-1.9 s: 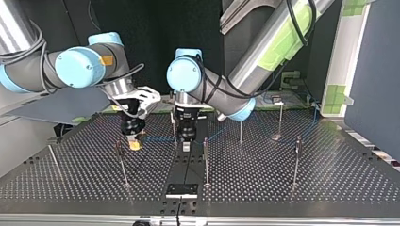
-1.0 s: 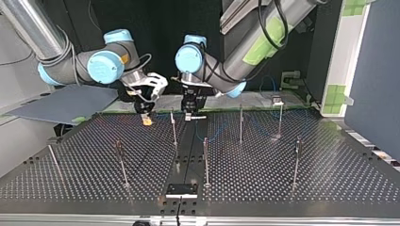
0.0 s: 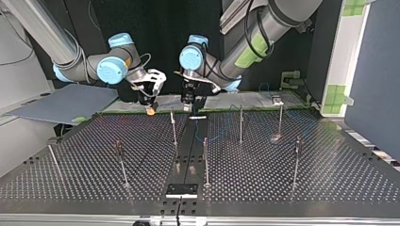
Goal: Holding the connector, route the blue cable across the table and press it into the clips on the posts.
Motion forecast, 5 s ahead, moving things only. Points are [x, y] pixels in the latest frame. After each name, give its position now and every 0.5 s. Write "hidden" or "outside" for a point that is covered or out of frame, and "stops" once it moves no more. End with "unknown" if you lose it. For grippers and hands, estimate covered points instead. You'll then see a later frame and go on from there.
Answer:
blue cable: [236, 117] [236, 119] [235, 120] [234, 122] [233, 122] [233, 122] [231, 121] [229, 120] stops
cable connector: [154, 107] [150, 111] [146, 115] [143, 122] [137, 130] [138, 129] [135, 128] [132, 126] [127, 125] stops
robot's left gripper: [187, 110] [186, 116] [190, 128] [191, 132] [191, 133] [191, 130] [190, 120] [179, 106] [159, 96] [150, 91] [150, 97]
robot's right gripper: [153, 108] [149, 111] [146, 116] [143, 122] [137, 131] [137, 130] [136, 128] [132, 127] [126, 126] stops

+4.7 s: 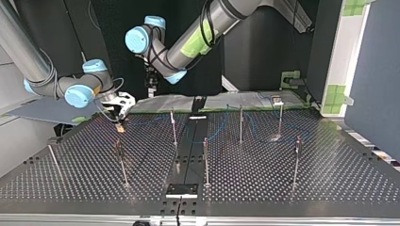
cable connector: [124, 124] [125, 124] [125, 124] [125, 124] [125, 124] [126, 124] [126, 124] [126, 124] [126, 124] [122, 127] [115, 133]
robot's left gripper: [152, 93] [150, 102] [149, 122] [155, 118] [152, 118] [153, 121] [156, 128] [156, 129] [151, 126] stops
robot's right gripper: [124, 125] [125, 125] [125, 125] [125, 125] [125, 125] [126, 125] [125, 125] [126, 125] [125, 125] [123, 126] [114, 135]

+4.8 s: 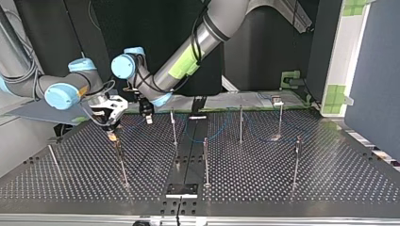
blue cable: [226, 120] [224, 120] [222, 122] [220, 124] [218, 125] stops
cable connector: [117, 132] [112, 135] [106, 137] [102, 140] [97, 144] [94, 147] [96, 145] [94, 145] [92, 148] stops
robot's left gripper: [150, 122] [152, 124] [148, 130] [142, 143] [140, 149] [140, 150] [136, 143] [138, 148] [146, 161] [147, 161] [142, 156]
robot's right gripper: [118, 133] [111, 137] [105, 138] [103, 142] [96, 146] [95, 150] [97, 148] [95, 148] [93, 152] stops

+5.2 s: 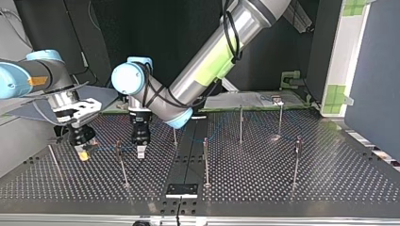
robot's left gripper: [142, 154] [138, 143] [128, 129] [110, 117] [118, 118] [125, 114] [127, 106] [140, 92] [154, 79] [167, 67] [186, 64]

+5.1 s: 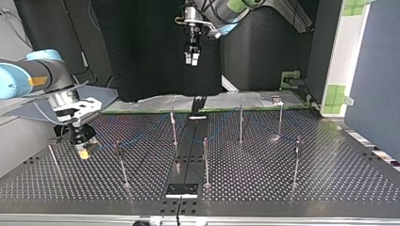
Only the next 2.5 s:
robot's left gripper: [192, 64] [209, 67] [220, 58] [222, 53] stops

